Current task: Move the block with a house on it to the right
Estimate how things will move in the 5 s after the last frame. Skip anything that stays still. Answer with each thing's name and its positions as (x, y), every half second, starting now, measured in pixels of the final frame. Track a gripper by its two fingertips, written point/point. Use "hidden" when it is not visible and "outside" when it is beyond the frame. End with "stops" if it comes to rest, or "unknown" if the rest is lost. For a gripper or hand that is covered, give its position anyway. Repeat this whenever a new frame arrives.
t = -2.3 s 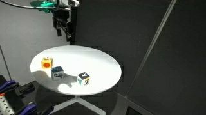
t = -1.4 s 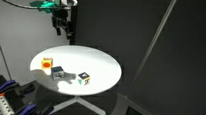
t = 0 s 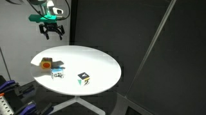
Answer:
gripper: (61, 40)/(49, 39) (55, 40)/(42, 40) (55, 40)/(42, 40) (55, 41)/(42, 40) (53, 40)/(40, 39) (49, 40)/(35, 40) (48, 45)/(34, 44) (47, 48)/(34, 47) (50, 50)/(38, 50) (51, 53)/(40, 53) (51, 55)/(40, 55)

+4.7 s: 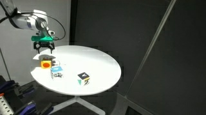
colorful soft block with orange circle: (47, 63) (47, 63) (47, 63) (47, 63) (47, 63) (47, 63) (47, 63) (47, 63) (47, 62) (48, 58) (52, 56)
gripper: (51, 54)/(40, 54) (51, 56)/(40, 56) (51, 56)/(40, 56) (51, 57)/(40, 57) (51, 59)/(40, 59) (51, 60)/(40, 61) (52, 61)/(42, 61) (50, 61)/(45, 61) (49, 60)/(45, 60) (49, 55)/(46, 55) (53, 53)/(50, 53)

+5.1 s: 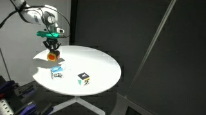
colorful soft block with orange circle: (53, 56) (61, 59) (63, 60) (63, 60) (65, 60) (71, 57) (77, 56) (81, 57) (79, 61) (78, 63) (78, 65)
gripper: (54, 53)/(51, 53) (62, 57)/(60, 56) (64, 58)/(61, 57) (63, 58)/(61, 57) (64, 57)/(62, 57) (70, 54)/(69, 53) (76, 54)/(75, 53) (80, 55)/(79, 54) (77, 59)/(78, 58) (77, 62)/(77, 61) (77, 62)/(77, 61)

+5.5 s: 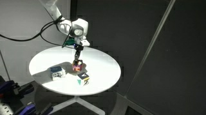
colorful soft block with orange circle: (77, 66) (76, 68) (74, 70) stops
gripper: (76, 63)/(77, 62) (77, 65)/(77, 65) (76, 67)/(78, 65) (75, 67)/(79, 63) (77, 66)/(78, 62) (77, 64)/(75, 60) (73, 62)/(69, 59) (69, 60)/(62, 58) (64, 57)/(55, 55) (57, 53)/(48, 49) (55, 50)/(46, 45)

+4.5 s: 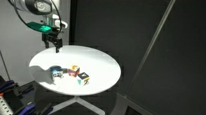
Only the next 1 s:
gripper: (57, 53)/(48, 49) (55, 49)/(46, 45) (51, 47)/(42, 43)

